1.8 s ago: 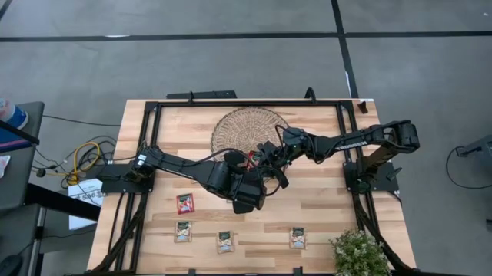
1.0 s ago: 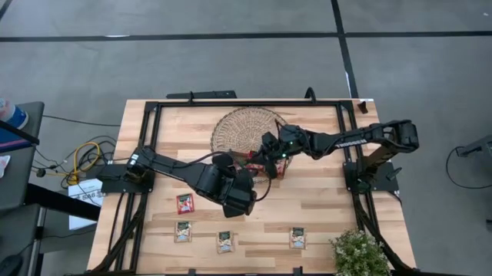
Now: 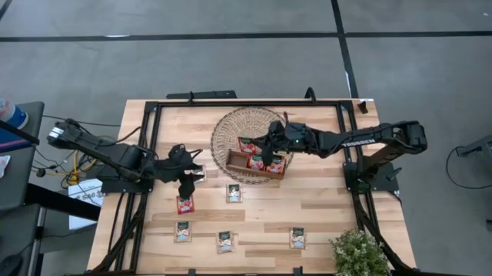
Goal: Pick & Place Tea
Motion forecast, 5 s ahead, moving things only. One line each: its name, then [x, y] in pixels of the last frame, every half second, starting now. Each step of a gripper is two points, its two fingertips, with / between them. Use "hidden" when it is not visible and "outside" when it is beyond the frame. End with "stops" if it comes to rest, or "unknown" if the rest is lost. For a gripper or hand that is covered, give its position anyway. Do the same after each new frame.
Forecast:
red tea packet: [247, 145] [253, 145] [259, 145] [257, 152] [256, 155] [257, 157] stops
robot's right gripper: [250, 140]/[250, 140] [262, 136]/[262, 136] [265, 142]/[265, 142] [258, 149]/[258, 149] [262, 153]/[262, 153] [261, 155]/[261, 155] stops

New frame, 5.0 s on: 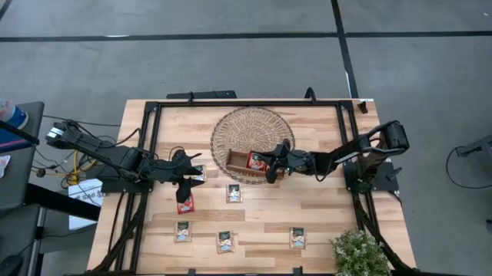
robot's left gripper: [203, 174]/[205, 182] [203, 175]/[205, 183] [203, 175]/[205, 182] [211, 180]/[213, 187] [195, 192]/[199, 199] [192, 190]/[195, 198] [178, 191]/[182, 199] [184, 194]/[186, 202] stops
robot's right gripper: [258, 156]/[260, 154] [264, 147]/[265, 145] [288, 153]/[288, 153] [304, 160]/[304, 159] [317, 163]/[317, 163] [319, 171]/[319, 171] stops

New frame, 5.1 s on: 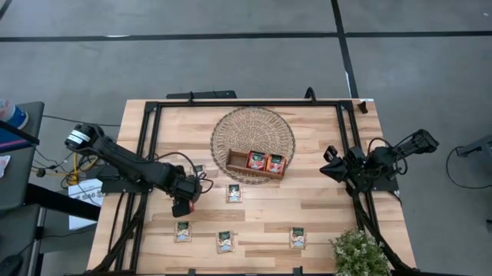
red tea packet: [184, 203] [184, 203] [185, 203] [185, 203] [186, 200] [187, 198] hidden [222, 175] [247, 165] [255, 164] [256, 163]
robot's left gripper: [184, 192]/[185, 200] [184, 193]/[185, 201] [182, 191]/[184, 199] [182, 192]/[183, 199] [182, 193]/[182, 197] [182, 195]/[182, 195] [187, 184]/[187, 184] [217, 170]/[217, 170] [241, 158]/[241, 158] [244, 153]/[244, 153] [244, 152]/[244, 152]
robot's right gripper: [320, 171]/[320, 171] [320, 171]/[320, 171] [320, 171]/[320, 171] [320, 171]/[320, 170] [321, 171]/[320, 170] [321, 171]/[320, 170] [321, 170]/[321, 170] [320, 168]/[319, 167] [304, 167]/[304, 166] [282, 167]/[282, 163] [261, 161]/[261, 154]

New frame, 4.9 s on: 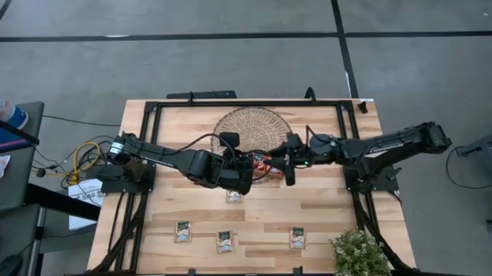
red tea packet: [256, 163] [256, 163] [256, 163] [256, 163] [255, 163] [253, 159] [255, 153] [262, 141] [259, 152] [256, 156] [257, 157]
robot's left gripper: [244, 152]/[244, 152] [244, 152]/[244, 152] [243, 152]/[243, 152] [244, 152]/[244, 152] [244, 151]/[244, 151] [241, 147]/[241, 147] [226, 142]/[226, 142] [201, 147]/[201, 147] [197, 161]/[197, 161] stops
robot's right gripper: [263, 161]/[264, 155] [252, 159]/[253, 151] [251, 156]/[252, 151] [251, 154]/[251, 153] [251, 153]/[251, 153] [252, 149]/[252, 149] [255, 146]/[255, 146] [269, 136]/[269, 136] [267, 150]/[267, 150] [259, 154]/[259, 154] [261, 156]/[261, 156]

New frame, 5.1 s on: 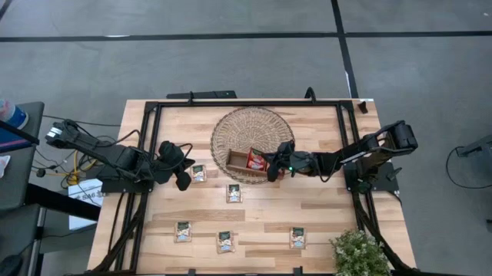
robot's left gripper: [195, 161]/[195, 161] [196, 162]/[196, 162] [196, 162]/[196, 162] [196, 162]/[196, 162] [197, 164]/[197, 164] [197, 164]/[197, 164] [197, 164]/[197, 164] [197, 164]/[197, 164] [197, 164]/[197, 164] [198, 167]/[198, 167] [202, 171]/[202, 171]
robot's right gripper: [261, 155]/[261, 155] [259, 160]/[259, 160] [259, 161]/[259, 161] [258, 163]/[259, 161] [258, 166]/[259, 163] [258, 157]/[259, 155] [255, 160]/[255, 160] [256, 160]/[256, 160] [284, 158]/[284, 158] [303, 188]/[303, 188] [307, 224]/[307, 224]

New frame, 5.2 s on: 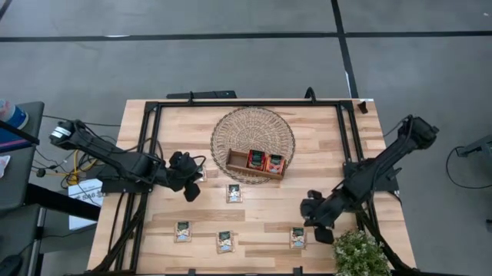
robot's right gripper: [305, 226]/[305, 226] [309, 234]/[308, 231] [305, 236]/[304, 227] [300, 233]/[299, 225] [300, 232]/[299, 224] [297, 223]/[297, 217] [300, 213]/[300, 208] [299, 212]/[300, 208] [300, 210]/[300, 209] [301, 205]/[301, 205] [296, 191]/[296, 191]

